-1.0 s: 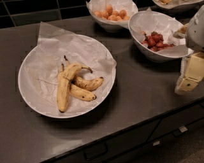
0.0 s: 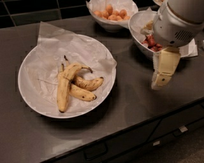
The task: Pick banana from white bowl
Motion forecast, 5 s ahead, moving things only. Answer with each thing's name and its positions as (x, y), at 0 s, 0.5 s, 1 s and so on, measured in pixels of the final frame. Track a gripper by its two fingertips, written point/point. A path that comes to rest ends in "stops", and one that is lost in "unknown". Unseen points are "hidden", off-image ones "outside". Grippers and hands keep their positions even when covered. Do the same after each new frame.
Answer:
robot gripper: (141, 32)/(154, 88) (116, 35)/(137, 87) (103, 39)/(126, 86) (81, 51)/(106, 89) (63, 64)/(86, 89) (59, 70)/(80, 89) (56, 72)/(76, 89) (55, 73)/(73, 89) (54, 74)/(70, 88) (52, 74)/(69, 88) (51, 75)/(68, 88)

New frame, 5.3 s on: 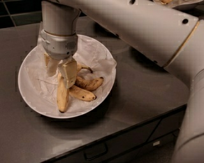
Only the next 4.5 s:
yellow banana: (67, 82) (67, 82) (67, 82) (67, 82) (67, 82) (66, 82) (66, 82) (68, 83) (75, 83) (81, 82)
robot gripper: (50, 75)/(68, 88) (52, 76)/(70, 88) (54, 77)/(72, 88) (55, 77)/(73, 88) (54, 78)/(73, 89) (56, 80)/(72, 89) (58, 80)/(71, 88) (60, 80)/(73, 89) (67, 78)/(82, 90) (73, 77)/(89, 90)

